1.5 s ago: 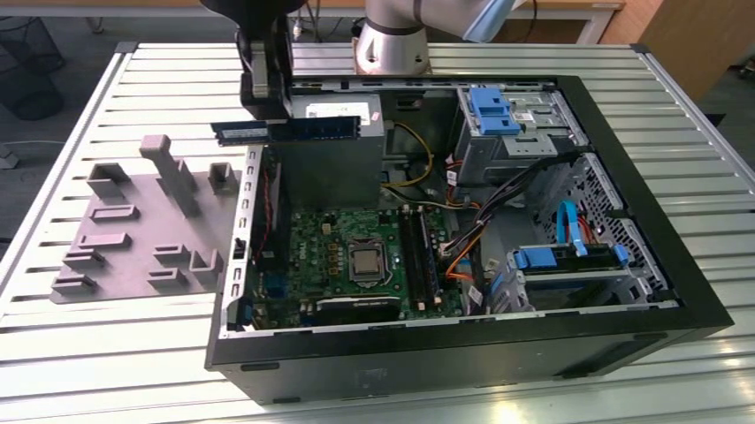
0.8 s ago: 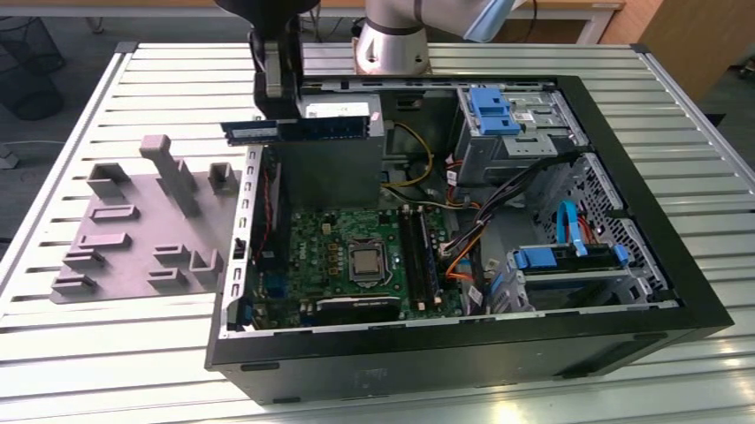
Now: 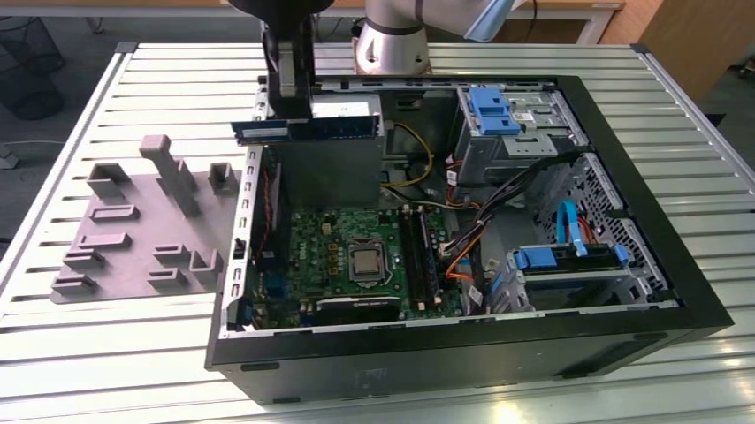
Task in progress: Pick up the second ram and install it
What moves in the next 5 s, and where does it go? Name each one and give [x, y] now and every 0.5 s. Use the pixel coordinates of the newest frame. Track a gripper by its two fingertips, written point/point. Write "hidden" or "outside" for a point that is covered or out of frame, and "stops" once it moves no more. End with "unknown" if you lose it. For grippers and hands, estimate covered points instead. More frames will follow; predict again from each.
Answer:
blue RAM stick: [306, 130] [311, 130] [316, 130] [321, 129] [326, 129] [332, 128] [335, 128] [339, 128] [342, 128] [355, 128] [371, 128]
gripper: [304, 148]/[304, 151] [309, 148]/[309, 151] [314, 147]/[314, 151] [320, 147]/[320, 150] [325, 147]/[325, 150] [330, 147]/[330, 150] [334, 147]/[334, 150] [334, 147]/[335, 150] [341, 146]/[341, 150] [352, 146]/[352, 149] [370, 145]/[370, 148]

